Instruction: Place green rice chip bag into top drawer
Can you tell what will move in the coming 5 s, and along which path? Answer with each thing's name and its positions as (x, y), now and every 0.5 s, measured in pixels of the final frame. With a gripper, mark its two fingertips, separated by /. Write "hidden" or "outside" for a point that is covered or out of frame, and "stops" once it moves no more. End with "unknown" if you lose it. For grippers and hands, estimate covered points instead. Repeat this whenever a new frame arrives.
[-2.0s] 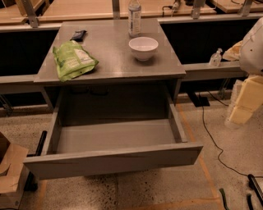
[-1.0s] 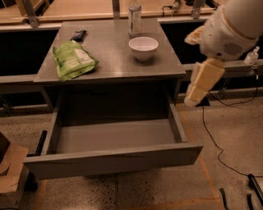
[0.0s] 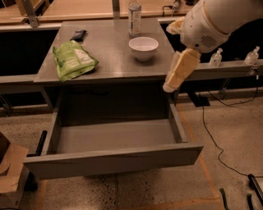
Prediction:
robot gripper with yellow fingers: (167, 89)/(167, 30) (141, 78)/(144, 28) (133, 77)/(136, 30) (130, 79)/(135, 34) (121, 83)/(129, 44) (108, 84)/(120, 52) (95, 82)/(109, 54) (86, 78)/(99, 49) (77, 73)/(88, 43) (73, 77)/(83, 48) (74, 80)/(85, 53)

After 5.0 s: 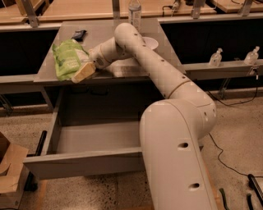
green rice chip bag: (72, 60) (71, 61) (71, 61) (70, 62) (69, 62) (69, 63) (68, 63) (68, 63) (75, 59) (84, 62) (94, 80)
robot gripper with yellow fingers: (74, 80)/(85, 53) (74, 79)/(84, 53) (74, 79)/(82, 54) (73, 78)/(79, 58) (73, 78)/(77, 61) (73, 77)/(76, 62) (72, 75)/(75, 62) (72, 75)/(75, 63) (77, 71)/(80, 60) (85, 73)/(87, 62) (94, 91)/(96, 81)

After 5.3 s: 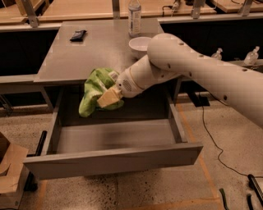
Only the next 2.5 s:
green rice chip bag: (101, 92) (108, 118) (113, 129) (109, 123) (111, 127) (115, 133)
robot gripper with yellow fingers: (100, 104)/(101, 94) (108, 127)/(109, 116) (112, 137)/(113, 127) (109, 131)/(110, 121) (102, 129)/(112, 112) (96, 130)/(114, 105)

